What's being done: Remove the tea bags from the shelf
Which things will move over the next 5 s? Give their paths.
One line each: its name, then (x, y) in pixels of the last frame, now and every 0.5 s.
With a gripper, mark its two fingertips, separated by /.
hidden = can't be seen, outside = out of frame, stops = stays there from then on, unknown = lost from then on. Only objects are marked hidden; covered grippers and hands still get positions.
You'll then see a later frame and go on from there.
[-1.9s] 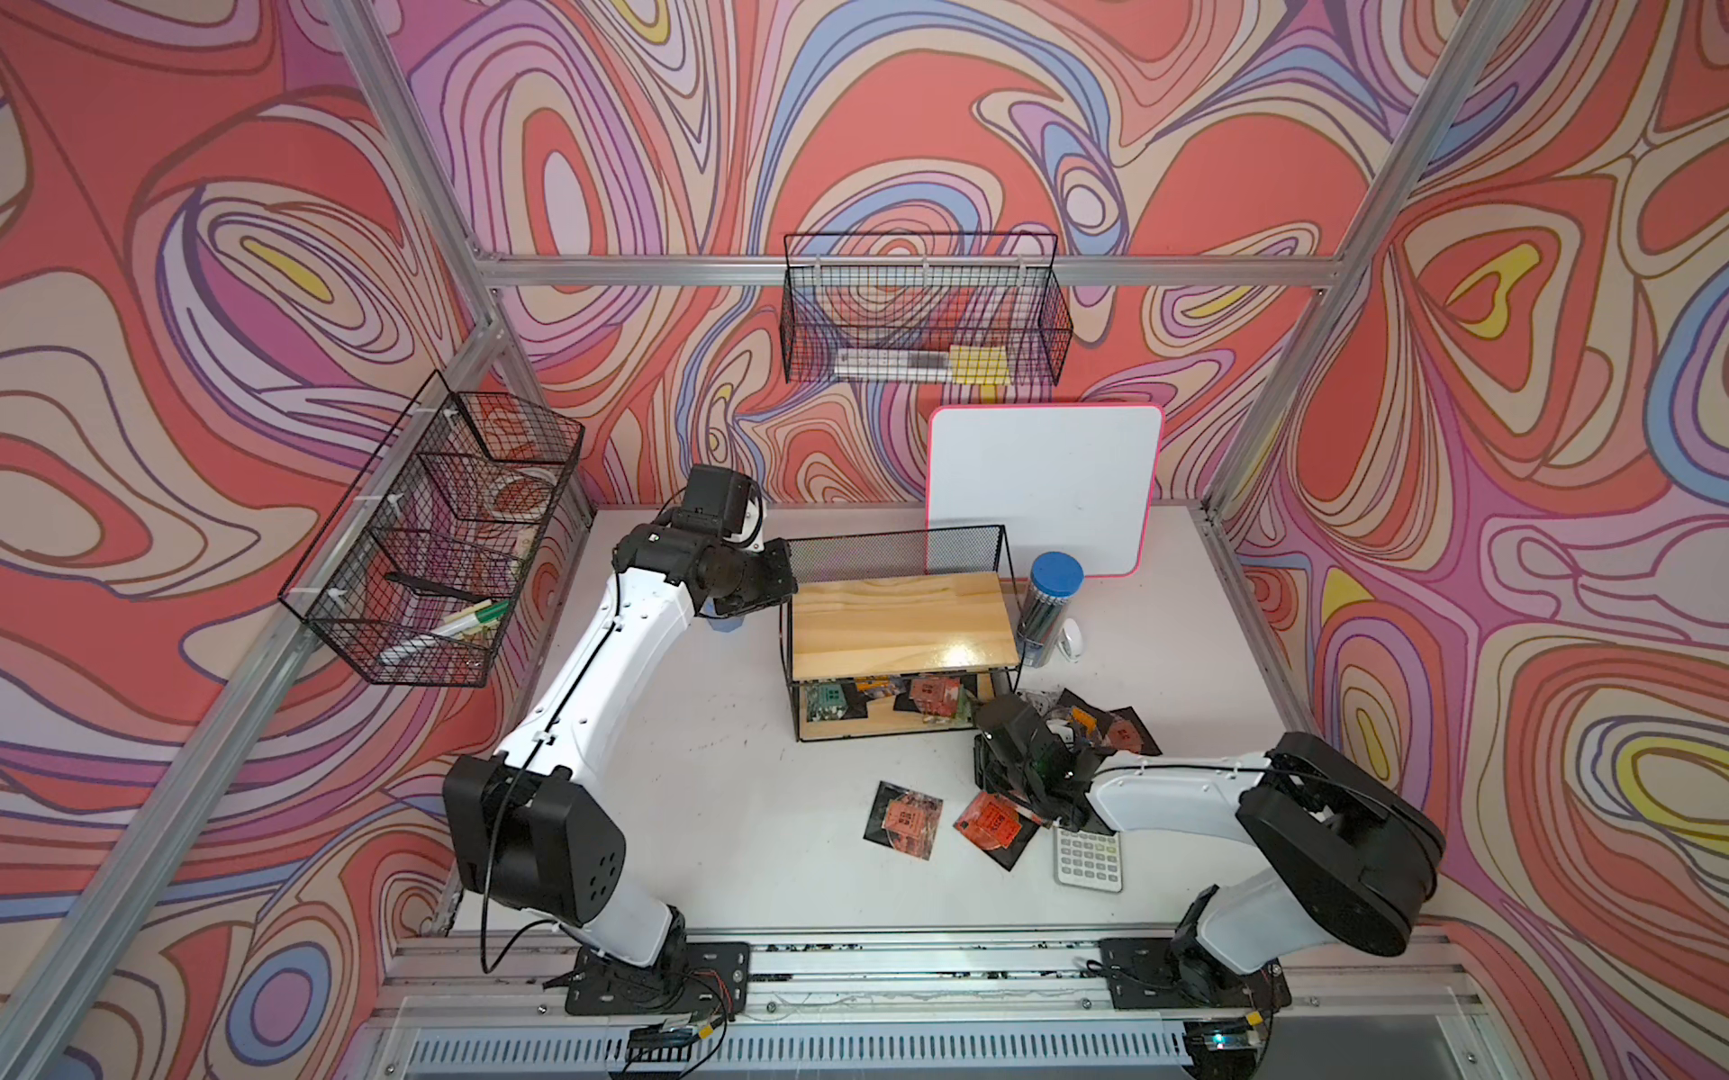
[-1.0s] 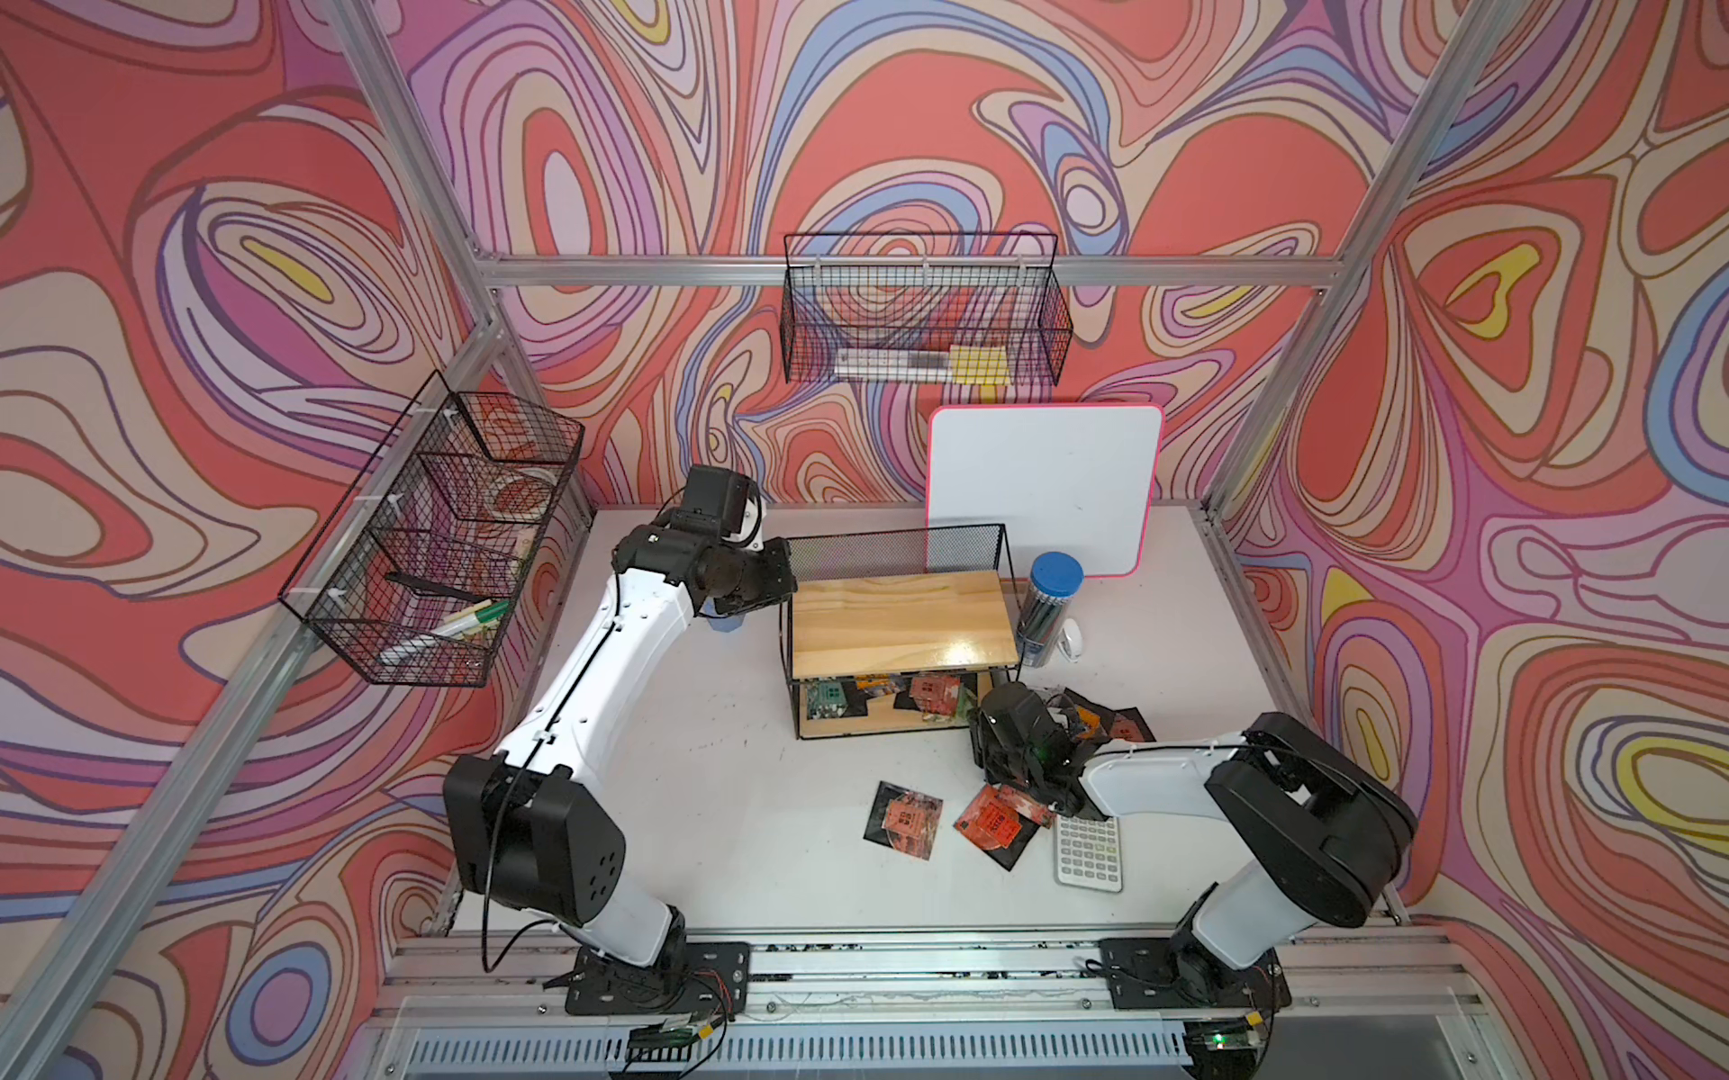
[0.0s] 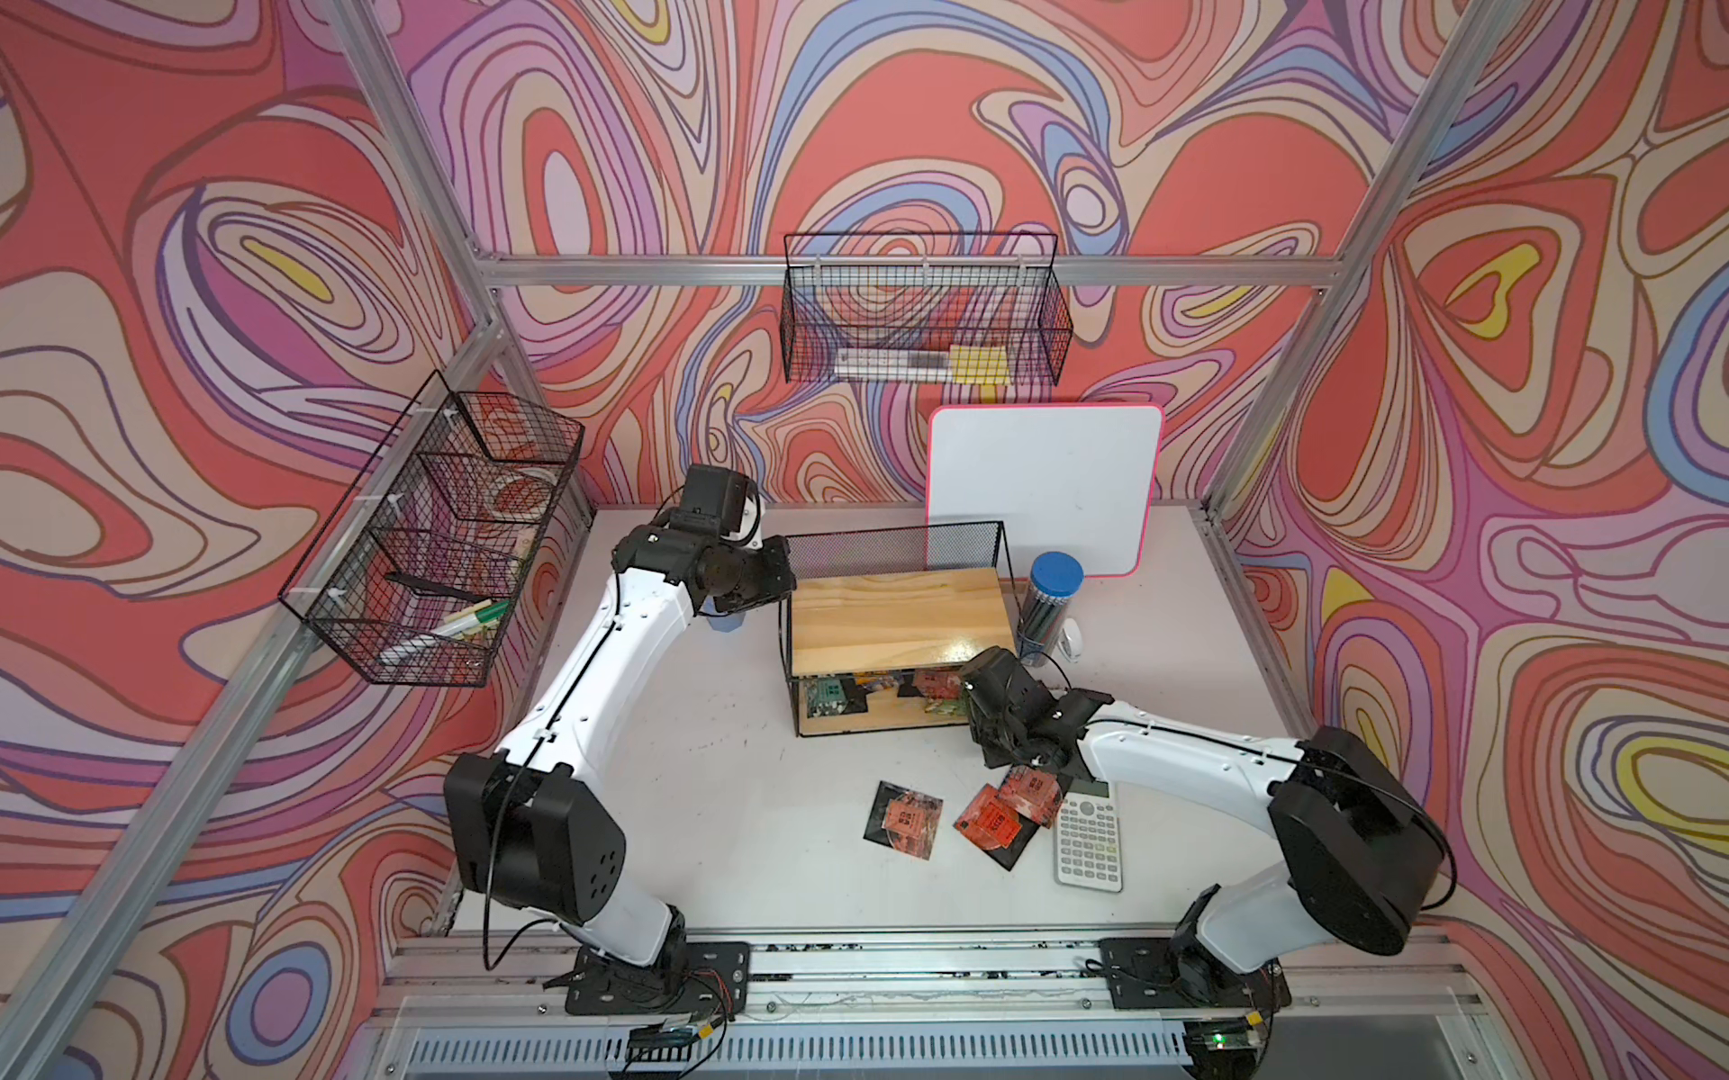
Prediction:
yellow-green tea bag: (967, 697) (965, 710) (963, 745) (969, 776) (964, 780) hidden hidden hidden hidden hidden (964, 780)
robot's right gripper: (976, 712)/(976, 714) (987, 717)/(988, 720) (976, 734)/(976, 736) (998, 780)/(1007, 799) (957, 739)/(958, 742) (919, 692)/(919, 694) (922, 679)/(922, 681) (925, 692)/(925, 694) (922, 700)/(922, 702) (924, 708)/(924, 710) (931, 711)/(931, 713)

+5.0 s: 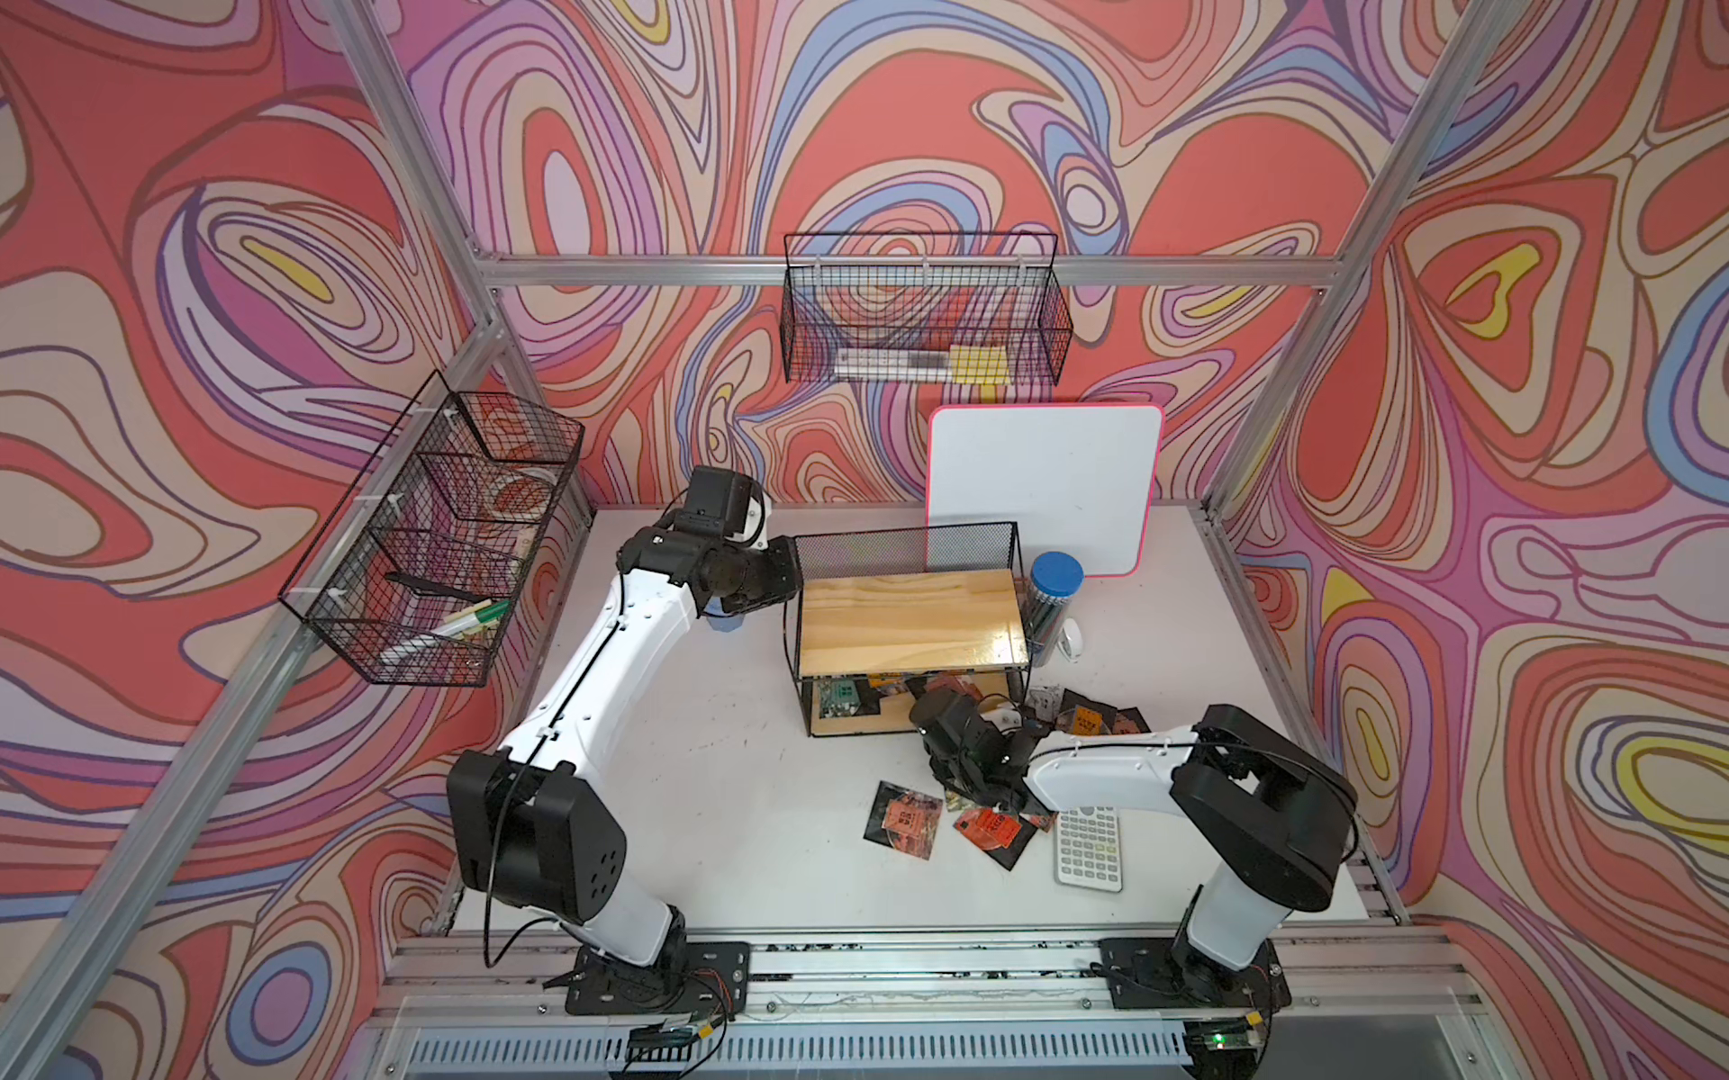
robot's right gripper: (931, 711)/(931, 713) (924, 714)/(925, 719) (920, 700)/(922, 721) (919, 703)/(920, 727) (923, 692)/(920, 712) (922, 714)/(918, 734) (929, 716)/(929, 749) (922, 730)/(924, 761) (920, 714)/(920, 739) (920, 728)/(920, 730) (932, 729)/(932, 731)

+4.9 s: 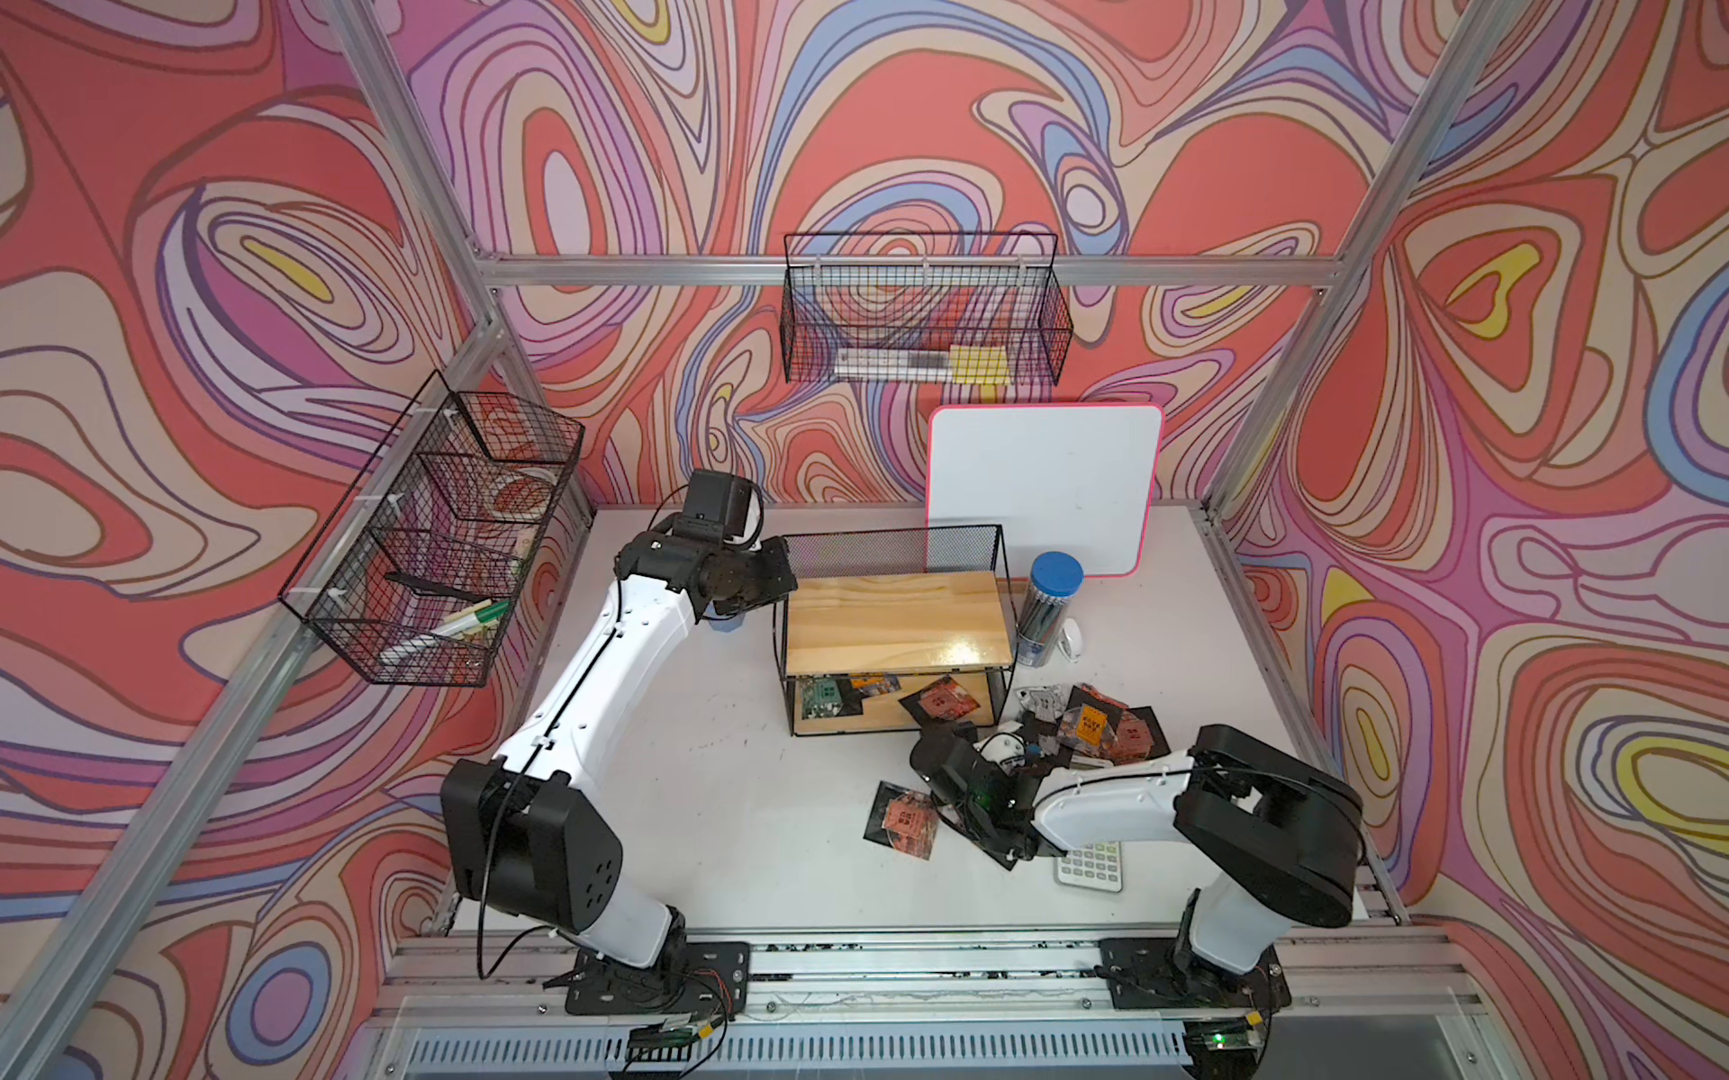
black tea bag with red label: (943, 702) (949, 734) (967, 756) (975, 757) (975, 756) hidden hidden hidden (975, 756) stops
robot's right gripper: (929, 729)/(930, 731) (935, 736)/(935, 738) (963, 774)/(975, 804) (899, 770)/(899, 773) (851, 701)/(851, 703) (866, 680)/(865, 682) (871, 679)/(871, 680) (882, 686)/(882, 687) (892, 707)/(893, 709) (898, 713)/(898, 715) (888, 693)/(888, 695)

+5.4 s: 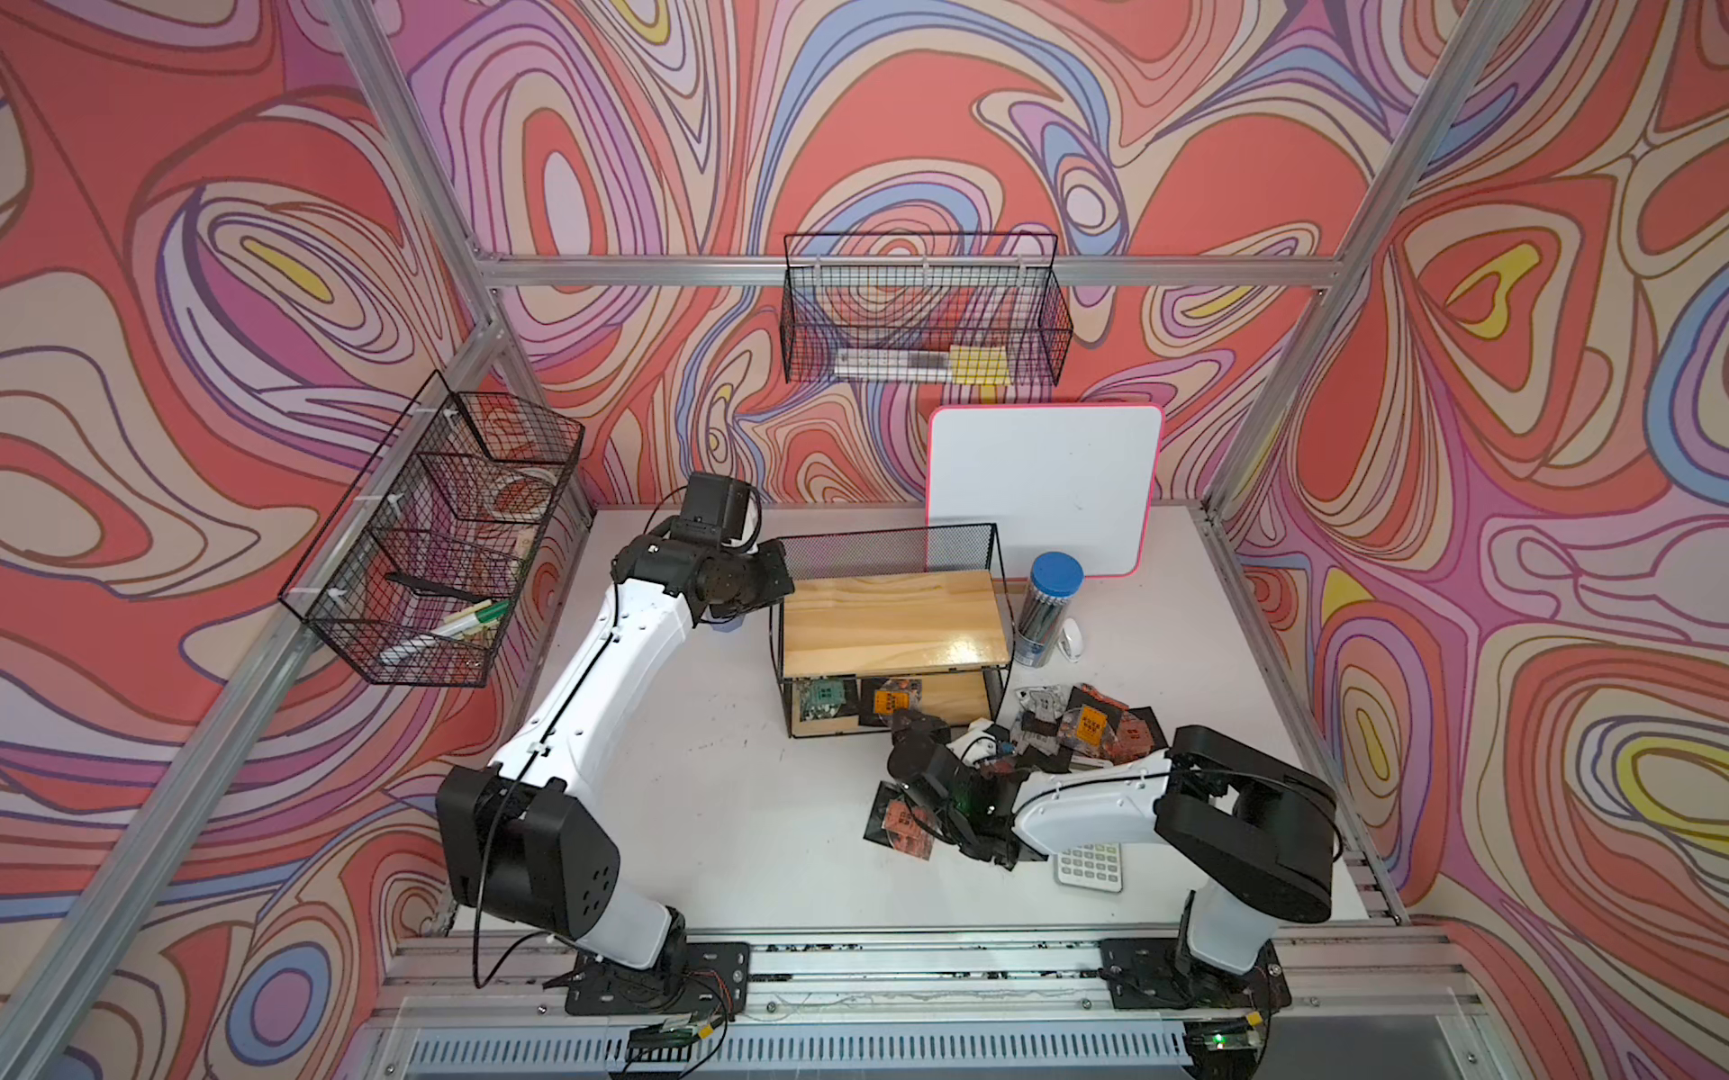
black tea bag with orange label: (889, 699) (889, 699) (891, 699) (904, 714) (916, 729) (942, 769) (954, 788) hidden hidden hidden hidden
robot's right gripper: (897, 713)/(900, 740) (903, 715)/(906, 744) (901, 723)/(903, 731) (906, 719)/(907, 721) (921, 726)/(921, 728) (978, 795)/(979, 797) (981, 788)/(992, 811) (876, 756)/(876, 759) (845, 692)/(845, 694) (838, 691)/(838, 693) (847, 702)/(847, 704)

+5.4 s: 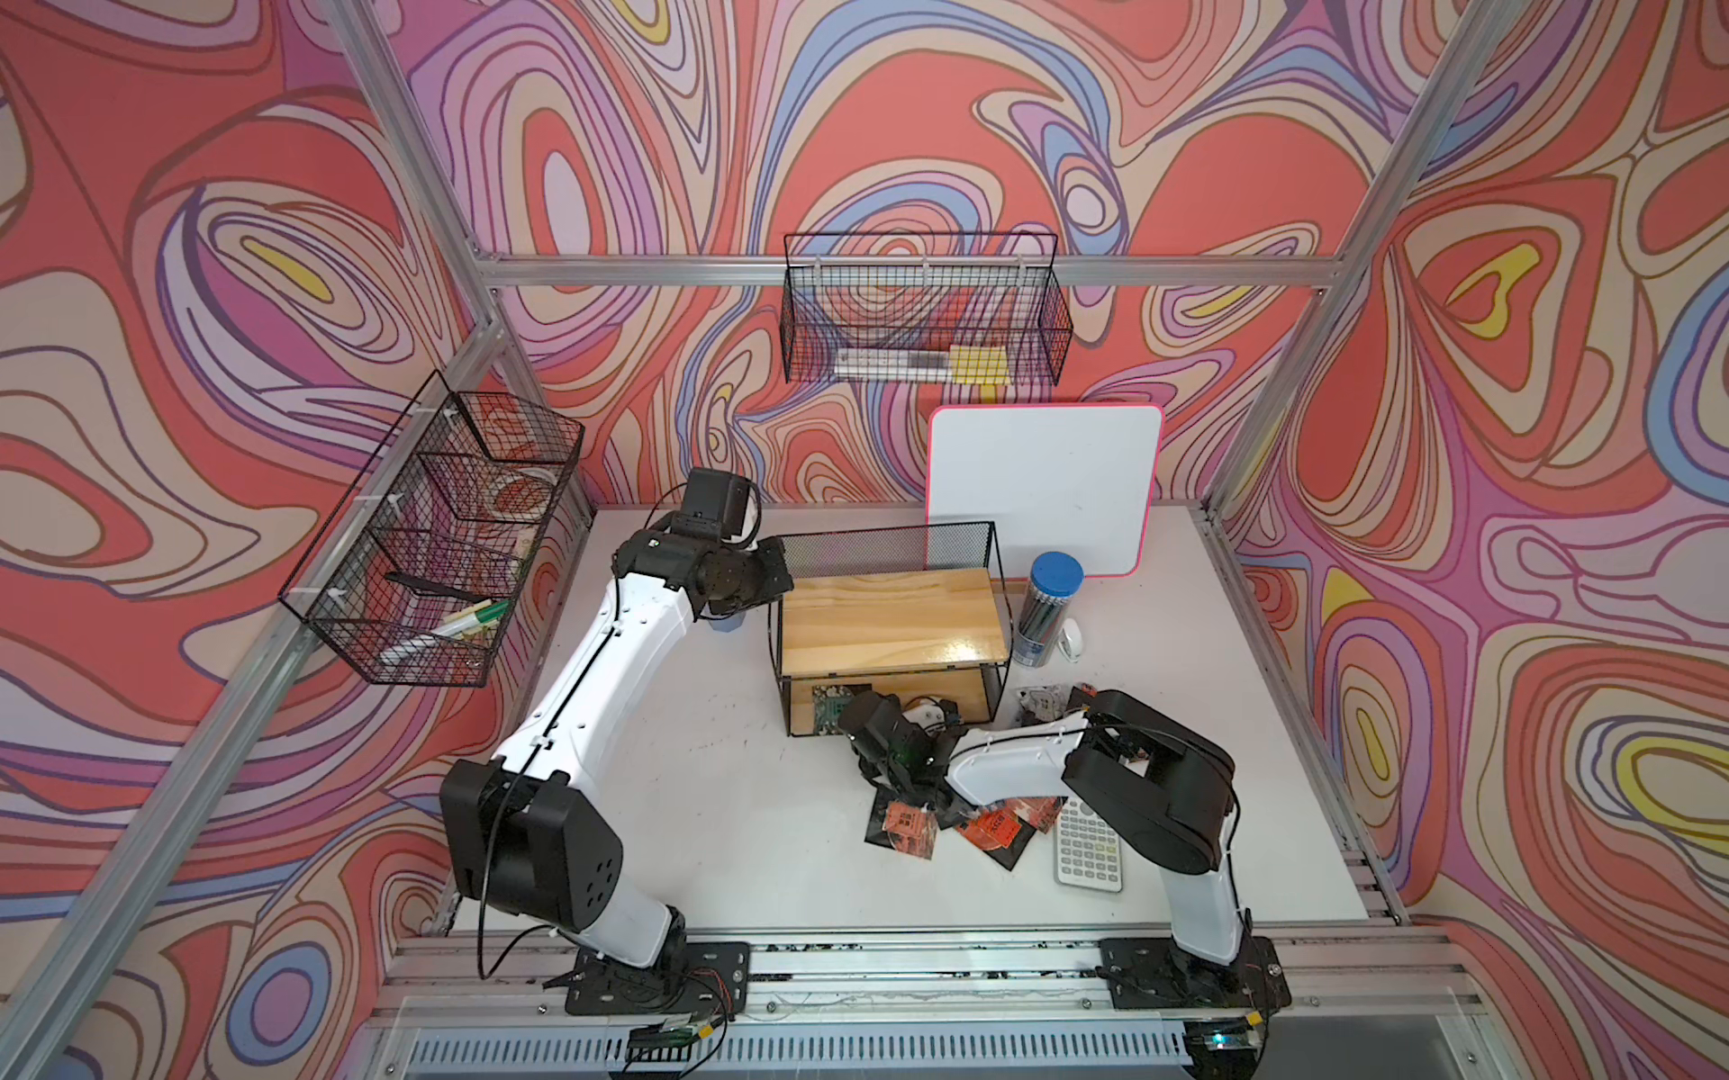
black tea bag with teal label: (840, 707) (842, 710) (843, 709) (843, 708) (844, 707) (852, 712) (914, 771) (938, 803) stops
robot's left gripper: (779, 582)/(782, 581) (779, 582)/(782, 581) (779, 581)/(782, 580) (779, 581)/(782, 580) (778, 581)/(781, 580) (778, 581)/(781, 580) (778, 581)/(782, 580) (778, 582)/(781, 580) (748, 595)/(785, 584) (676, 597)/(748, 569) (634, 702)/(708, 669)
robot's right gripper: (855, 711)/(855, 714) (857, 697)/(857, 701) (859, 717)/(867, 754) (862, 724)/(866, 749) (867, 726)/(867, 728) (871, 703)/(872, 705) (923, 750)/(924, 752) (975, 806)/(980, 815) (991, 778)/(1018, 814) (1098, 723)/(1145, 762) (1153, 604)/(1223, 652)

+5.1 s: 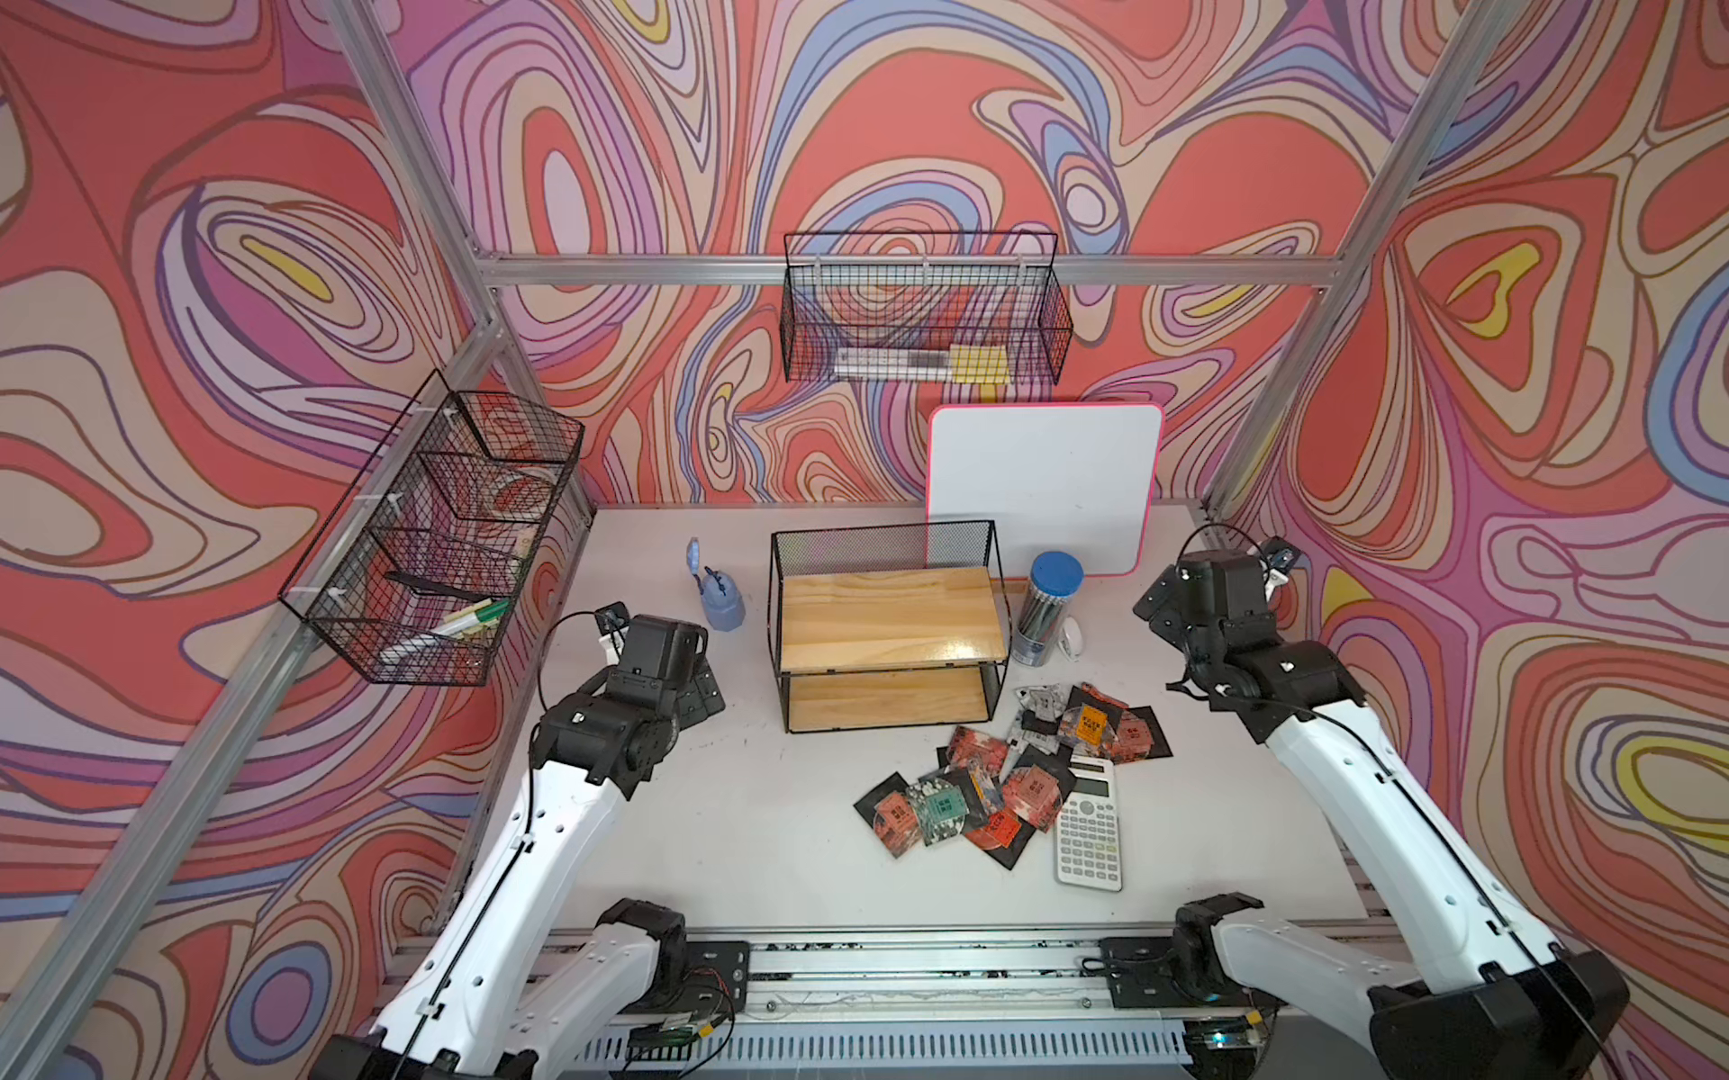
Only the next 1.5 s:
robot's left gripper: (619, 713)/(694, 680) (645, 685)/(712, 677) (658, 662)/(723, 657) (657, 659)/(721, 653)
robot's right gripper: (1163, 588)/(1233, 634) (1112, 650)/(1179, 668) (1101, 626)/(1165, 635) (1107, 618)/(1171, 629)

